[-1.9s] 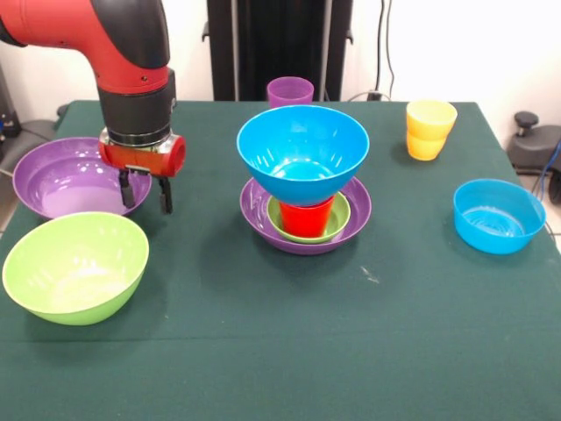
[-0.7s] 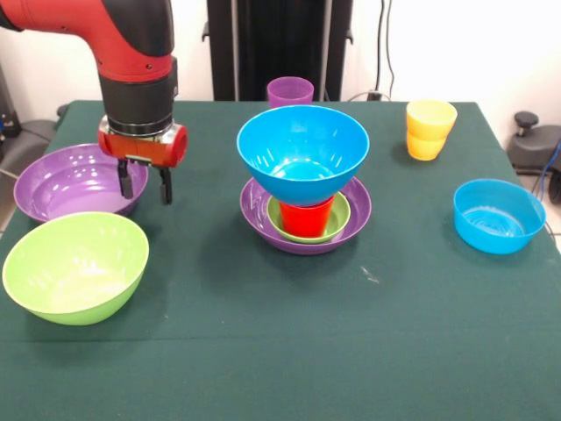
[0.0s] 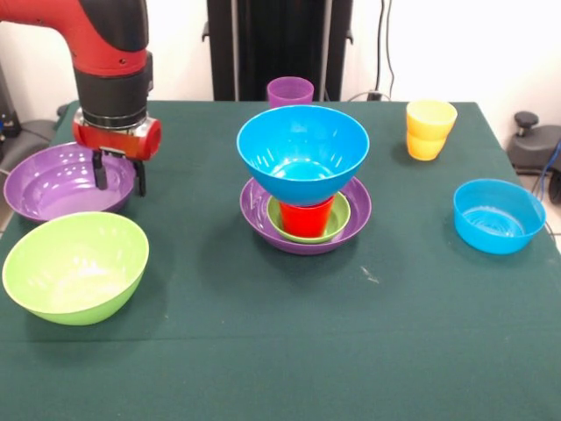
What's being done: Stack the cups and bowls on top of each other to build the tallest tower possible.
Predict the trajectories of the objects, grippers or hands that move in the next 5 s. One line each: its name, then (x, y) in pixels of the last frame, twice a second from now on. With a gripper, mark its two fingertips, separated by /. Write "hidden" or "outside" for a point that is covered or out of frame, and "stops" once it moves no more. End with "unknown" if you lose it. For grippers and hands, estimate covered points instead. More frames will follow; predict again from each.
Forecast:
purple shallow bowl: (70, 183) (72, 182) (70, 183) (63, 184) (51, 184) (45, 167) (49, 130) (78, 106) (95, 106) (126, 96) (176, 91)
gripper: (139, 196)/(112, 190) (151, 200)/(125, 195) (150, 200)/(123, 196) (128, 203)/(119, 201) (119, 201)/(111, 200) (103, 175)/(103, 175) (107, 136)/(107, 136) (145, 115)/(145, 115) (174, 114)/(174, 114) (214, 108)/(214, 108) (268, 104)/(268, 104)

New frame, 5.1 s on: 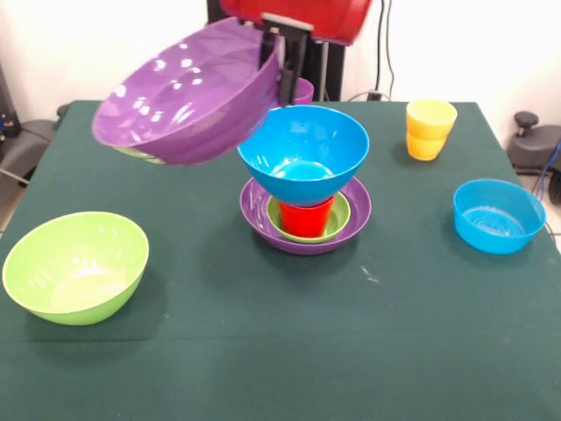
purple shallow bowl: (187, 90) (259, 93) (273, 82) (265, 75) (276, 83) (300, 92) (301, 106) (289, 110) (294, 113) (302, 114) (306, 112)
gripper: (286, 104)/(286, 104) (338, 105)/(338, 105) (345, 97)/(345, 97) (333, 91)/(333, 91) (342, 101)/(342, 101) (364, 112)/(364, 112) (363, 128)/(363, 128) (349, 134)/(349, 134) (352, 140)/(352, 140) (362, 138)/(362, 138) (367, 136)/(367, 136)

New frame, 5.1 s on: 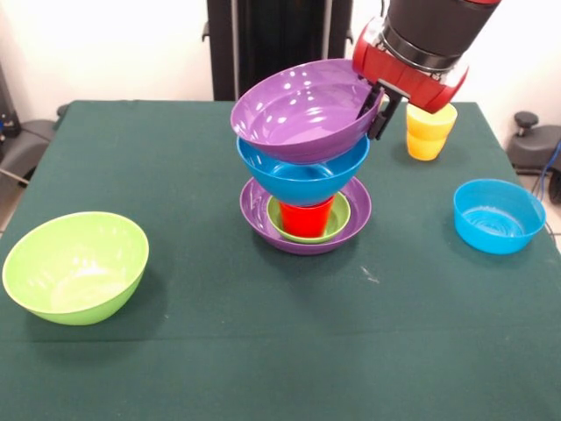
purple shallow bowl: (307, 111) (304, 111) (306, 116) (309, 123) (308, 128) (302, 130) (302, 132) (304, 135) stops
gripper: (367, 135)/(367, 135) (364, 135)/(364, 135) (368, 141)/(368, 141) (368, 148)/(368, 148) (365, 154)/(365, 154) (358, 154)/(358, 154) (356, 153)/(352, 150) (370, 157)/(339, 139) (374, 156)/(344, 137) (384, 150)/(353, 132) (397, 125)/(363, 107)

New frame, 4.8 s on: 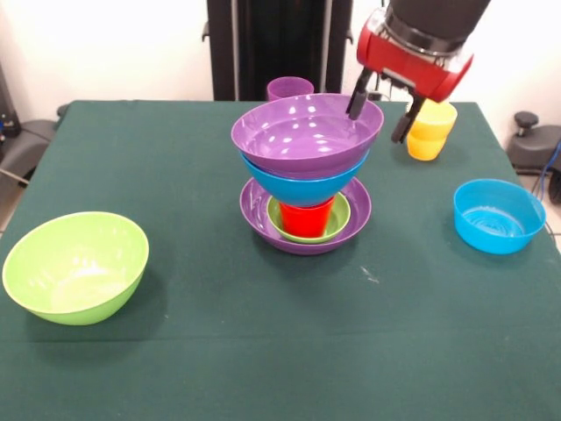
gripper: (392, 139)/(359, 121) (400, 116)/(364, 97) (400, 121)/(359, 101) (360, 149)/(315, 125) (322, 208)/(276, 180) (302, 281)/(259, 252) (331, 249)/(290, 221) (362, 220)/(313, 191) (403, 215)/(348, 186) (514, 192)/(459, 166) outside/(557, 94)

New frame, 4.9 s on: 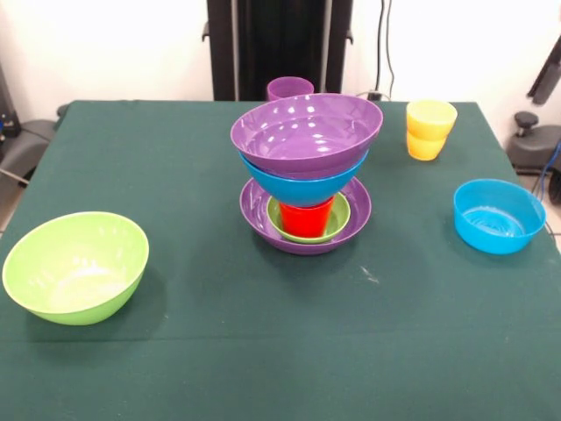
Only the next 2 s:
gripper: outside/(549, 106) outside/(547, 68) (503, 84)/(459, 64) (438, 80)/(401, 61) (425, 84)/(389, 64)

